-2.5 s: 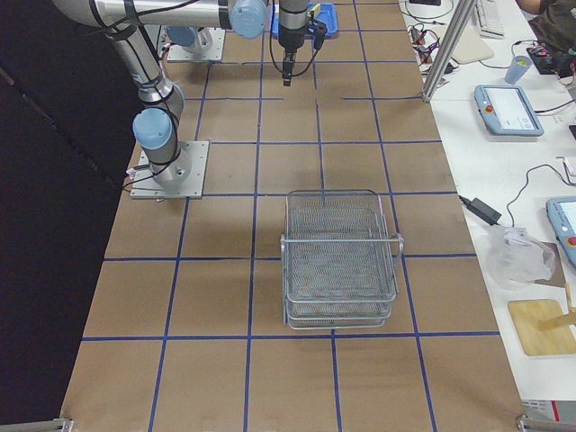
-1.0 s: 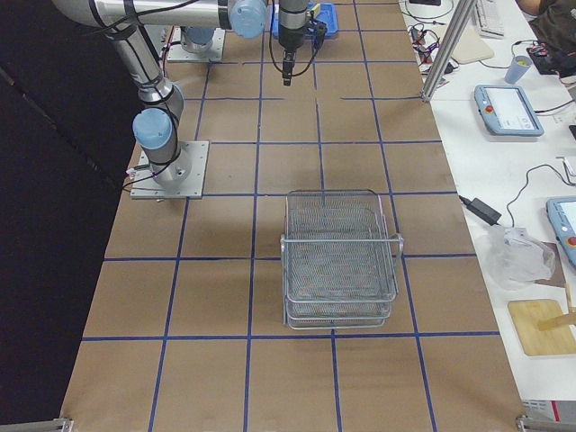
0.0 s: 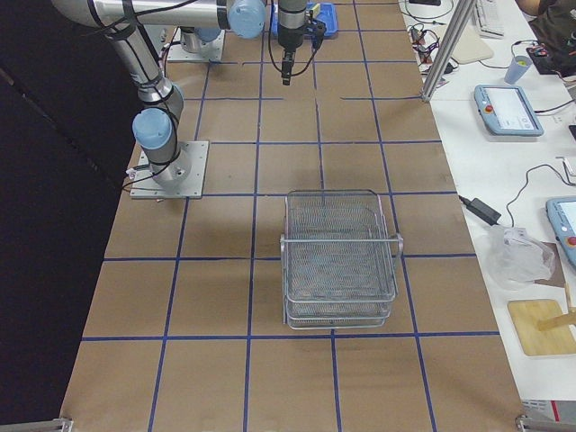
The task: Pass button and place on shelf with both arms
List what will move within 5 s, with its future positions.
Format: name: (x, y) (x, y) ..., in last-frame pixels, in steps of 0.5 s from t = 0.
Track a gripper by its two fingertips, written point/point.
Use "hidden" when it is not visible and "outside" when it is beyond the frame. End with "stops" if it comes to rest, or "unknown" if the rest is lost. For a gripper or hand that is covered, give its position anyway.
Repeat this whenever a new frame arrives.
robot's left gripper: (292, 13)/(290, 22) (292, 15)/(289, 24) (292, 21)/(288, 29) (292, 24)/(289, 31) (291, 24)/(288, 31) (292, 25)/(289, 31) (293, 24)/(290, 30) (294, 25)/(291, 30) (296, 23)/(294, 27) (307, 24)/(303, 28) (316, 32)/(309, 34)
robot's right gripper: (290, 66)/(286, 84) (289, 65)/(285, 83) (287, 65)/(287, 84) (288, 66)/(288, 84) (288, 66)/(288, 84) (288, 66)/(290, 84) (286, 63)/(297, 81) (286, 66)/(303, 82) (288, 56)/(309, 69) stops

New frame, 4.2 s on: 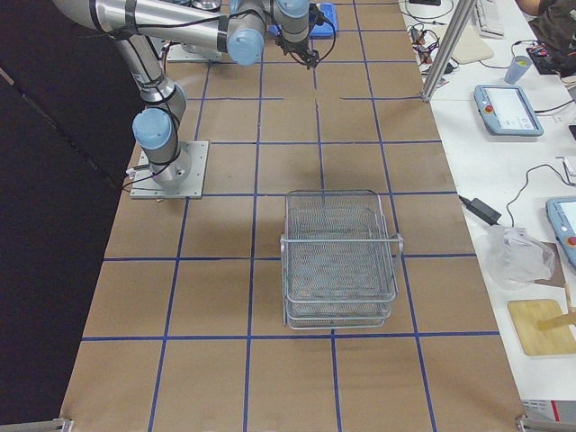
robot's left gripper: (301, 21)/(298, 25) (312, 30)/(307, 33) (319, 30)/(311, 31) (316, 37)/(307, 37) (313, 44)/(304, 44) (310, 54)/(300, 54) (301, 59)/(291, 59) stops
robot's right gripper: (288, 54)/(309, 67) (287, 55)/(308, 69) (287, 58)/(311, 66) (288, 58)/(313, 64) (295, 58)/(318, 67) (296, 57)/(320, 63) (296, 57)/(321, 62) (292, 57)/(317, 63) (290, 56)/(314, 63) (287, 56)/(311, 63) (285, 55)/(308, 62)

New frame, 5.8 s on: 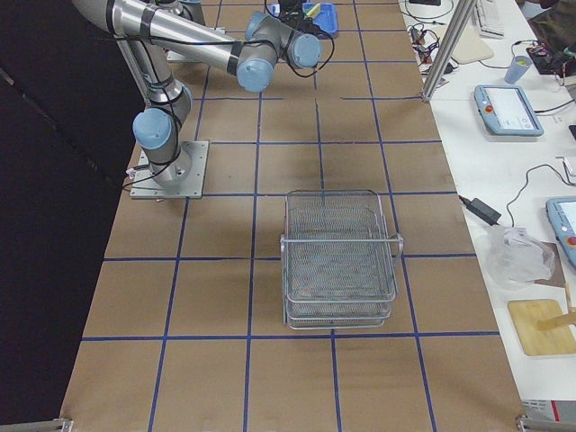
red push button: hidden hidden hidden hidden hidden (328, 147) (331, 172) (331, 186) (330, 192) stops
robot's left gripper: (298, 53)/(288, 53) (298, 52)/(287, 53) (302, 50)/(288, 51) (308, 41)/(284, 44) (303, 26)/(283, 33) (313, 1)/(302, 10) outside/(307, 0) outside outside stops
robot's right gripper: (282, 55)/(304, 62) (288, 56)/(299, 59) (288, 57)/(298, 60) (290, 63)/(300, 67) (309, 98)/(320, 101) (322, 142)/(331, 148) (325, 178)/(334, 185) (324, 192)/(333, 199) (323, 194)/(332, 201) (323, 196)/(331, 203) (318, 188)/(337, 204)

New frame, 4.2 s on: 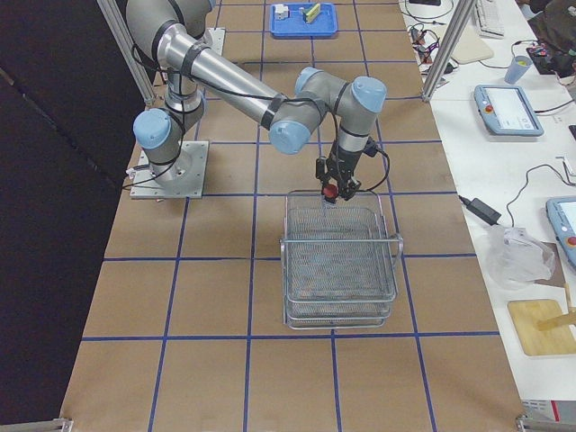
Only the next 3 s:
robot's right gripper: (323, 196)/(332, 203) (321, 193)/(334, 204) (314, 181)/(334, 198) (309, 142)/(325, 162) (303, 85)/(307, 106) (289, 56)/(286, 74) (281, 62)/(278, 79)

